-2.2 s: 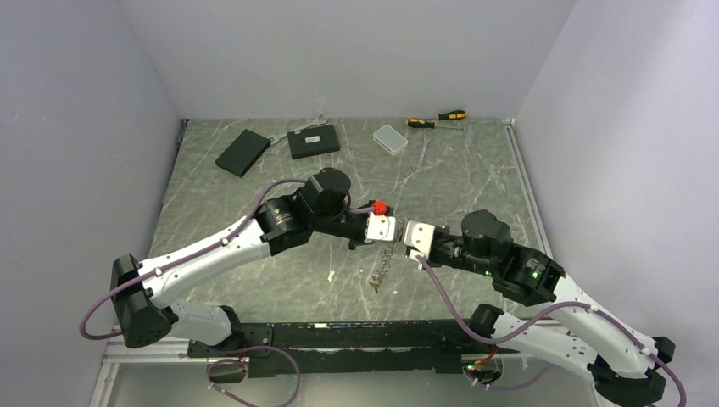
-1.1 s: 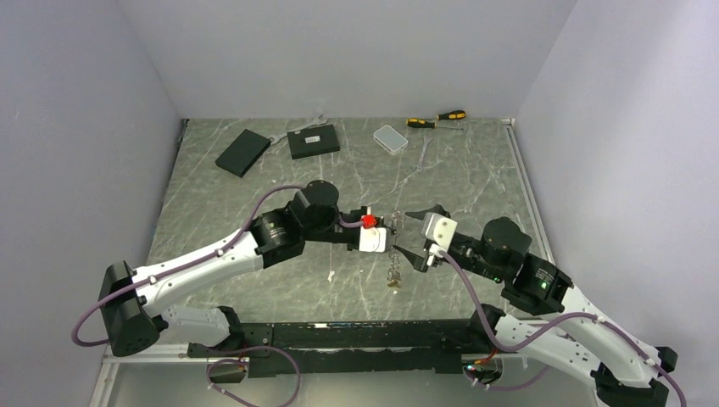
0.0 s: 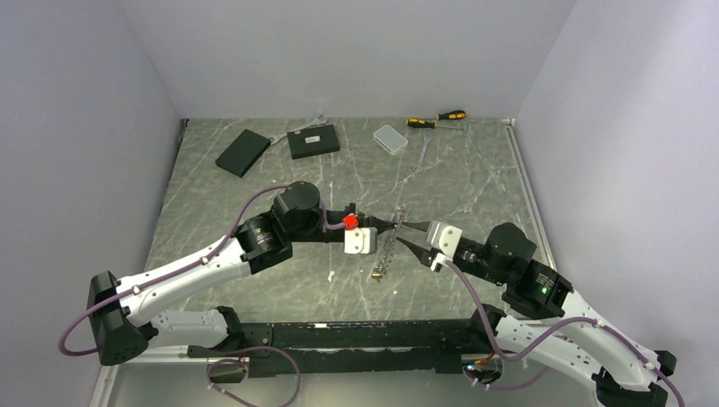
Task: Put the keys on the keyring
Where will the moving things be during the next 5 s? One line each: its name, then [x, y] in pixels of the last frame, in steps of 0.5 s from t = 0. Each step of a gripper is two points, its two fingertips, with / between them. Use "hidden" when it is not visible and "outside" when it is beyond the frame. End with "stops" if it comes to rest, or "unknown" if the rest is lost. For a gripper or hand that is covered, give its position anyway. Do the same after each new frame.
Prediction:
large metal keyring with keys: [389, 244] [389, 243] [389, 244] [393, 246] [400, 247] [408, 249] [410, 249] [413, 251] stops
robot's left gripper: [396, 226]/[396, 226] [396, 227]/[396, 227] [395, 227]/[395, 227] [387, 211]/[388, 243] [365, 219]/[374, 250] [358, 218]/[368, 228] [352, 233]/[362, 236] [349, 238]/[360, 241] [355, 237]/[361, 239] [357, 236]/[357, 236] [354, 231]/[354, 231]
robot's right gripper: [396, 236]/[401, 223] [395, 230]/[397, 225] [395, 226]/[395, 226] [395, 228]/[395, 227] [408, 228]/[408, 228] [417, 229]/[417, 229] [419, 233]/[419, 233] stops

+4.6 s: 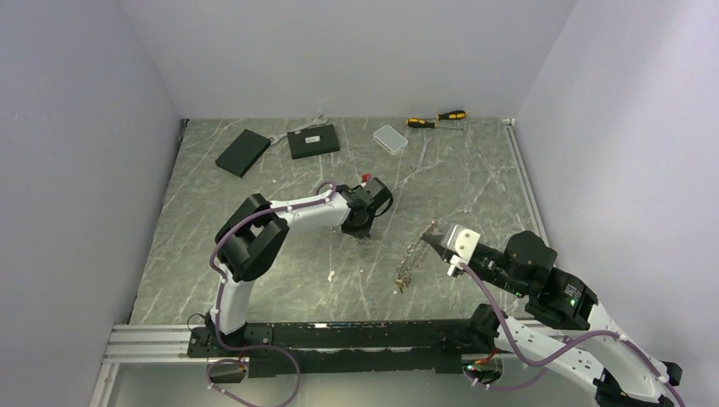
large metal keyring with keys: [415, 254] [417, 255] [411, 256] [401, 254] [388, 256] [378, 258] [370, 262] stops
small blue-headed key: hidden hidden hidden hidden [366, 220] [369, 225] [372, 232] [374, 236] [373, 238] stops
robot's left gripper: [357, 235]/[357, 235] [353, 228]/[353, 228] [354, 216]/[354, 216] [351, 208]/[351, 208] [362, 214]/[362, 214] [367, 227]/[367, 227] [371, 232]/[371, 232] [373, 235]/[373, 235] [372, 239]/[372, 239] [371, 241]/[371, 241] [369, 244]/[369, 244]
robot's right gripper: [422, 235]/[422, 235] [421, 235]/[422, 235] [417, 237]/[417, 236] [406, 237]/[406, 236] [393, 237]/[393, 237] [381, 242]/[381, 242] [376, 244]/[376, 244] stops

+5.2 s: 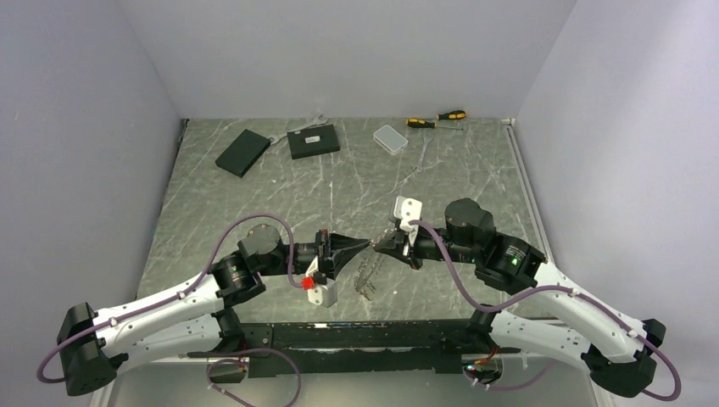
robot's left gripper: [369, 244]/[369, 244] [368, 243]/[368, 243] [365, 248]/[365, 248] [366, 249]/[366, 249] [365, 242]/[365, 253] [361, 238]/[361, 253] [368, 234]/[369, 254] [374, 241]/[374, 257] [378, 246]/[377, 256] [379, 253]/[379, 254] [380, 251]/[380, 251]

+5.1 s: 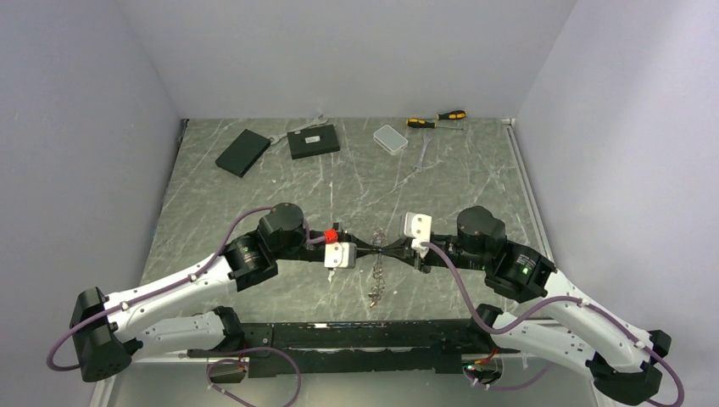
large metal keyring with keys: [376, 268] [375, 260] [371, 254] [365, 239] [368, 236] [373, 232] [370, 241] [367, 248] [364, 252] [370, 246] [370, 247]
small blue-headed key: [377, 251] [376, 245] [374, 235] hidden hidden hidden hidden hidden hidden hidden hidden
robot's left gripper: [380, 250]/[380, 250] [377, 246]/[377, 246] [372, 235]/[372, 235] [366, 218]/[366, 218] [368, 214]/[368, 214] [368, 215]/[368, 215] [367, 219]/[367, 219] [368, 226]/[368, 226] stops
robot's right gripper: [381, 251]/[382, 250] [380, 253]/[382, 243] [383, 250]/[390, 233] [375, 229]/[390, 221] [365, 222]/[382, 217] [373, 226]/[389, 223] [382, 233]/[397, 224] [377, 250]/[386, 231] [377, 237]/[381, 226] [372, 232]/[375, 223] [370, 228]/[371, 226]

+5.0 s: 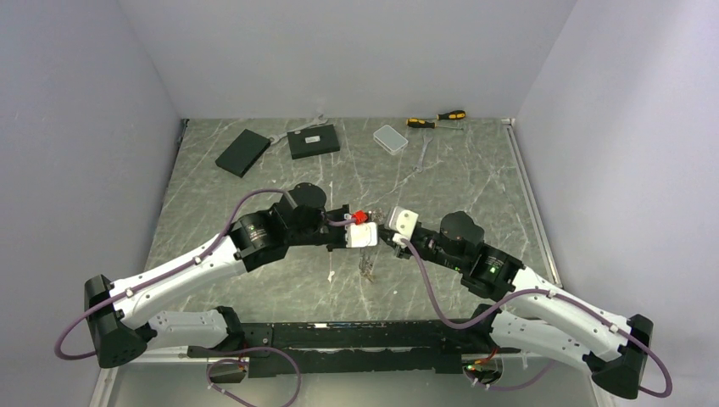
robot's left gripper: [369, 229]/[369, 229] [367, 227]/[368, 232] [359, 224]/[360, 237] [366, 231]/[365, 248] [368, 231]/[367, 243] [367, 229]/[367, 232] [367, 230]/[367, 230] [363, 232]/[363, 232] [361, 233]/[360, 251] [358, 228]/[358, 249] [371, 229]/[371, 243]
robot's right gripper: [370, 228]/[371, 226] [369, 232]/[369, 231] [371, 234]/[372, 234] [373, 234]/[373, 234] [372, 235]/[372, 235] [372, 234]/[372, 234] [372, 232]/[372, 232] [373, 229]/[373, 229] [373, 231]/[373, 231] [375, 237]/[375, 236] [379, 239]/[379, 238]

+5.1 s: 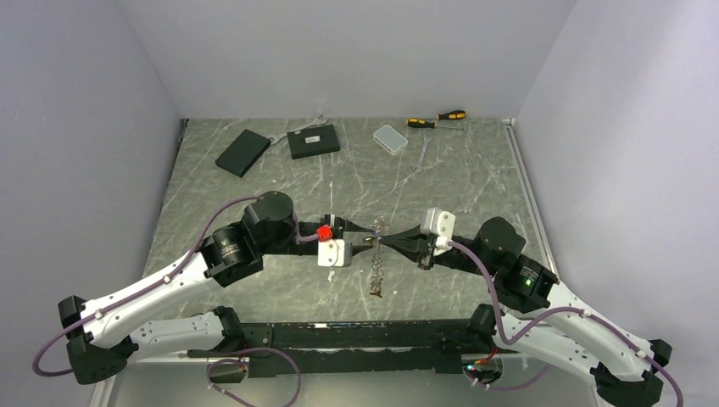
robot's left gripper: [373, 232]/[372, 246] [378, 234]/[377, 243] [379, 237]/[379, 237] [378, 235]/[378, 235] [376, 237]/[376, 237] [375, 239]/[375, 239] [375, 239]/[375, 239] [374, 237]/[374, 240] [367, 223]/[368, 242] [371, 220]/[372, 245] [369, 217]/[368, 234]

